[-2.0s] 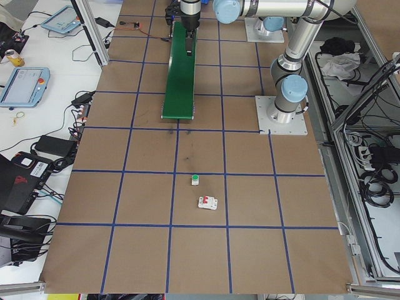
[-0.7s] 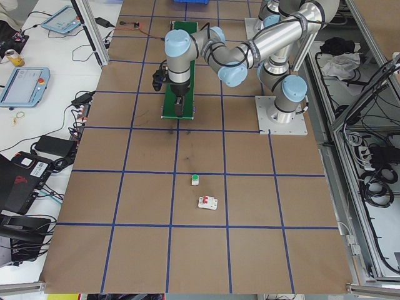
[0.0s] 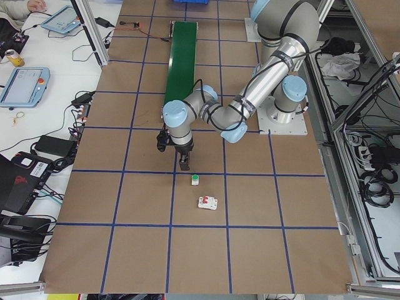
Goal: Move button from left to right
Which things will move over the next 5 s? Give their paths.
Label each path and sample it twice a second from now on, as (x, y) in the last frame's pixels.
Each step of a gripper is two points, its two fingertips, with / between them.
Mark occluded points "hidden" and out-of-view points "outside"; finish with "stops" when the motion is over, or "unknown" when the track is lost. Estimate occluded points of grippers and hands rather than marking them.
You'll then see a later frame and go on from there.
green push button with white base: (195, 180) (195, 180) (195, 180) (195, 180) (195, 180) (195, 179) (189, 155) (179, 120) (171, 93) (171, 97) (171, 100)
robot gripper: (185, 170)/(185, 164) (185, 178)/(186, 172) (186, 185)/(186, 180) (187, 190)/(188, 183) (191, 192)/(191, 183) (192, 188)/(192, 182) (185, 161)/(185, 157) (175, 125)/(176, 121) (169, 99)/(169, 95) (168, 102)/(169, 98) (168, 105)/(169, 101)

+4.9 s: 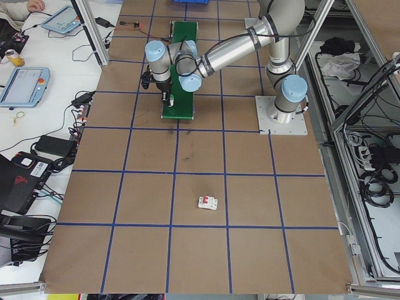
green push button with white base: (171, 100) (173, 98) (175, 94) (176, 86) (176, 79) (177, 72) (178, 65) (179, 58) (179, 52) (179, 49) hidden
robot gripper: (168, 105)/(168, 101) (173, 103)/(173, 98) (182, 87)/(182, 82) (188, 70)/(188, 65) (189, 65)/(189, 61) (189, 64)/(189, 60) (189, 63)/(189, 60) (187, 65)/(187, 61) stops

